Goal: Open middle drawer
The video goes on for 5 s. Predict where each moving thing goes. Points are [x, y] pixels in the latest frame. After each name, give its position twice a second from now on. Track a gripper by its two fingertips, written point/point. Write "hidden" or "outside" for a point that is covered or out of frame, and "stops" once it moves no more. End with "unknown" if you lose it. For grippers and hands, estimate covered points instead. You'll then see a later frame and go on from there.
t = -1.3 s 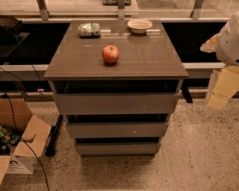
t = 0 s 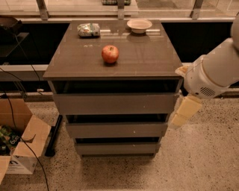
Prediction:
robot gripper: [172, 127]/[176, 71] [164, 132]/[170, 86] [159, 136]/[166, 93] [156, 139]/[164, 99] [152, 145]/[161, 108] [147, 150]/[158, 117] [146, 152]/[157, 121] [141, 149]/[153, 121] [136, 145]/[149, 118] [134, 140]/[146, 117] [134, 138]/[144, 119]

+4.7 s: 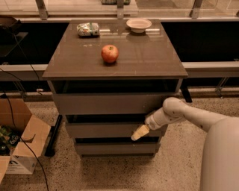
gray drawer: [117, 125] [117, 127] [117, 129] [117, 130] [117, 131] [117, 132] [117, 134] [117, 137] [117, 139] [117, 141] [117, 143]
robot gripper: [133, 139]/[145, 117] [134, 137]/[143, 121] [135, 136]/[141, 125] [135, 137]/[139, 127] [131, 146]/[141, 126] [134, 145]/[141, 128] [137, 146]/[142, 133] [140, 150]/[142, 139] [141, 154]/[142, 144] [140, 158]/[142, 146] [138, 166]/[144, 147]

